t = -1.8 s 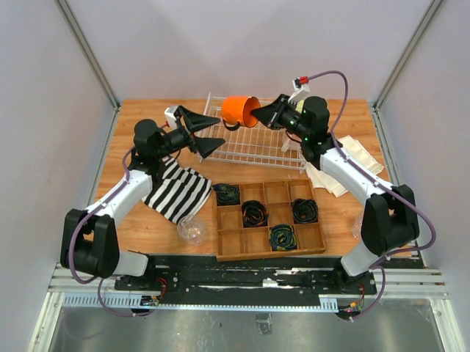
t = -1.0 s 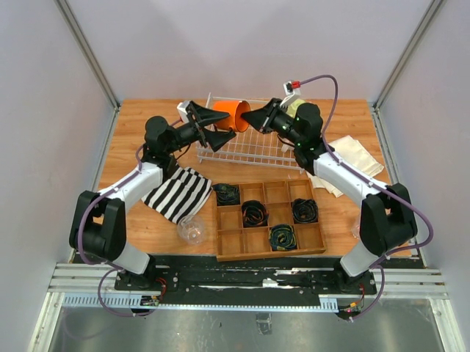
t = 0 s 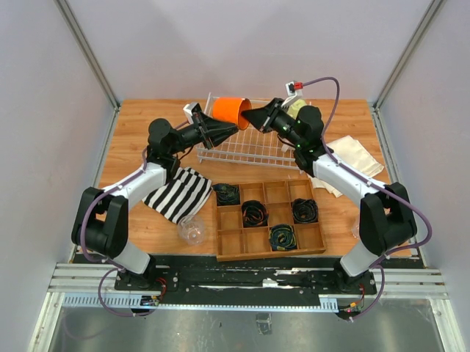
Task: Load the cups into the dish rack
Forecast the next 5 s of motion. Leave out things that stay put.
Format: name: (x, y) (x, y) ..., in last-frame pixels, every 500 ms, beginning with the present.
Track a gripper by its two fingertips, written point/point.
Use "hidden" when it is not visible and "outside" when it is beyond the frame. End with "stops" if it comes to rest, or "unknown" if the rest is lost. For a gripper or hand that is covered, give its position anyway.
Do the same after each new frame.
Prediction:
orange mug: (232, 113) (237, 105) (246, 93) (263, 100) (267, 114) (269, 123) (267, 132) (269, 132) stops
robot's left gripper: (237, 127)/(236, 125) (242, 125)/(242, 122) (249, 105)/(250, 103) (261, 119)/(263, 118) (262, 133)/(264, 133) (260, 136)/(262, 137) (256, 145)/(258, 146) (259, 145)/(261, 146) (260, 143)/(266, 147) (257, 141)/(268, 146) (244, 125)/(257, 130)
robot's right gripper: (242, 114)/(243, 114) (243, 120)/(248, 120) (281, 134)/(293, 136) (309, 133)/(321, 137) (312, 138)/(325, 142) (312, 139)/(325, 144) (312, 140)/(325, 144) (312, 140)/(325, 144) (312, 139)/(325, 143) (296, 139)/(310, 141) (273, 137)/(286, 139)

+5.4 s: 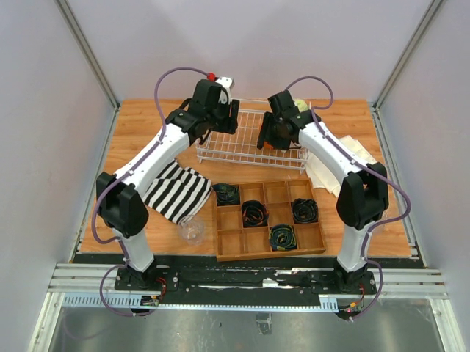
orange mug: (272, 133) (272, 133) (271, 132) (269, 126) (269, 121) (269, 117) stops
robot's left gripper: (221, 121)/(236, 125) (216, 123)/(232, 126) (211, 130)/(226, 134) (208, 131)/(224, 134) (210, 132)/(225, 135) (210, 132)/(226, 136) (211, 128)/(226, 131) (200, 150)/(215, 152) (193, 172)/(207, 173) (178, 203)/(189, 202) (173, 223)/(185, 222)
robot's right gripper: (259, 144)/(273, 148) (257, 142)/(270, 147) (254, 138)/(266, 143) (252, 133)/(264, 137) (259, 128)/(271, 132) (258, 121)/(270, 126) (259, 121)/(272, 126) (262, 117)/(277, 123) (280, 129)/(298, 133) (289, 144)/(307, 149) (287, 147)/(305, 152)

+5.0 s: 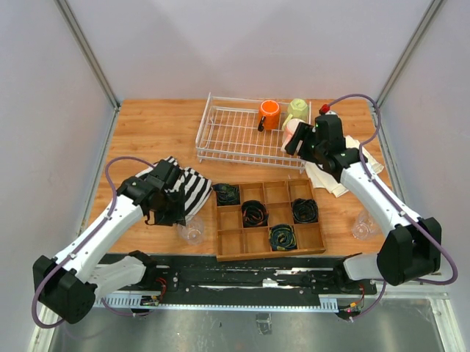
clear plastic cup: (192, 230) (198, 211) (205, 189) (213, 166) (233, 144) (242, 129) (243, 124) (241, 122) (256, 120) (267, 123) (269, 127)
robot's left gripper: (172, 224)/(184, 223) (175, 231)/(184, 230) (183, 222)/(183, 222) (196, 169)/(196, 169) (222, 147)/(222, 147) (229, 134)/(229, 134) (231, 130)/(231, 130) (225, 131)/(230, 125) (202, 135)/(209, 128) (202, 139)/(209, 132) (201, 140)/(209, 133)
robot's right gripper: (287, 147)/(305, 152) (290, 146)/(307, 152) (288, 145)/(306, 151) (274, 133)/(288, 137) (266, 127)/(266, 135) (261, 122)/(255, 132) (250, 120)/(244, 129) (248, 117)/(244, 124) (248, 104)/(258, 106) (267, 121)/(283, 119) (264, 127)/(280, 122)

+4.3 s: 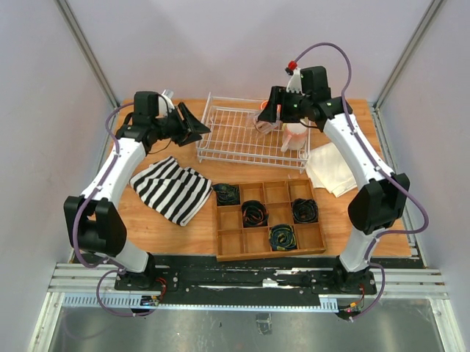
clear plastic cup: (267, 121) (268, 125) (270, 129) (272, 133) stops
robot's left gripper: (201, 137)/(209, 130) (202, 140)/(210, 133) (200, 140)/(207, 133) (200, 140)/(207, 133) (200, 140)/(207, 133) (200, 140)/(207, 133) (200, 142)/(208, 136) (231, 151)/(240, 147) (241, 156)/(250, 153) stops
robot's right gripper: (261, 118)/(275, 119) (267, 124)/(283, 120) (265, 129)/(280, 123) (265, 134)/(280, 128) (264, 136)/(279, 130) (262, 132)/(281, 125) (283, 116)/(306, 111) (351, 167)/(375, 175) (375, 193)/(394, 207) (371, 190)/(385, 202) (369, 198)/(376, 203)

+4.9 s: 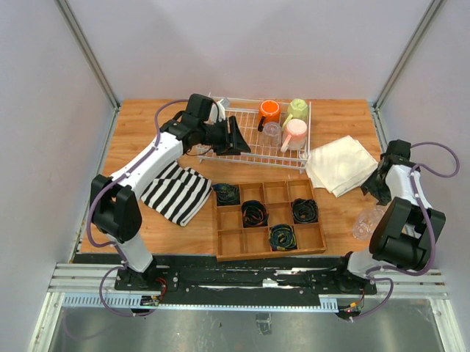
clear plastic cup: (384, 211) (359, 176) (333, 140) (298, 119) (279, 117) (273, 116) (270, 115) (268, 114) (261, 113) (240, 109) (228, 115)
robot's left gripper: (241, 153)/(250, 150) (243, 154)/(252, 150) (256, 142)/(263, 135) (266, 134)/(269, 119) (270, 128)/(271, 110) (266, 124)/(267, 107) (263, 121)/(263, 105) (262, 122)/(262, 110) (251, 106)/(257, 95) (231, 106)/(244, 99) (216, 112)/(232, 109)
robot's right gripper: (367, 195)/(378, 203) (376, 191)/(377, 191) (343, 131)/(344, 132) (292, 109)/(293, 110) (276, 111)/(277, 111) (273, 110)/(273, 110) (270, 111)/(271, 112) (269, 111)/(270, 113) (278, 117)/(287, 128) (297, 125)/(309, 135) (299, 127)/(312, 137)

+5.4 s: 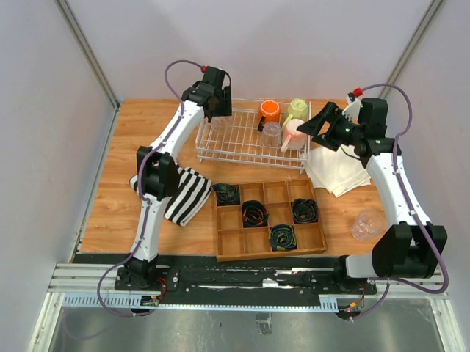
robot's left gripper: (211, 114)/(227, 113) (209, 116)/(224, 116) (208, 115)/(226, 115) (207, 110)/(228, 110) (205, 120)/(223, 119) (213, 121)/(226, 120) (214, 121)/(226, 120) (215, 116)/(230, 114) (212, 118)/(229, 115) (234, 131)/(251, 130) (240, 137)/(257, 136)
robot's right gripper: (299, 128)/(312, 138) (300, 130)/(314, 140) (302, 130)/(315, 140) (302, 130)/(315, 140) (301, 133)/(314, 143) (302, 134)/(315, 144) (306, 133)/(319, 144) (309, 137)/(323, 148) (336, 168)/(359, 180) (358, 201)/(380, 218) (353, 212)/(375, 228)

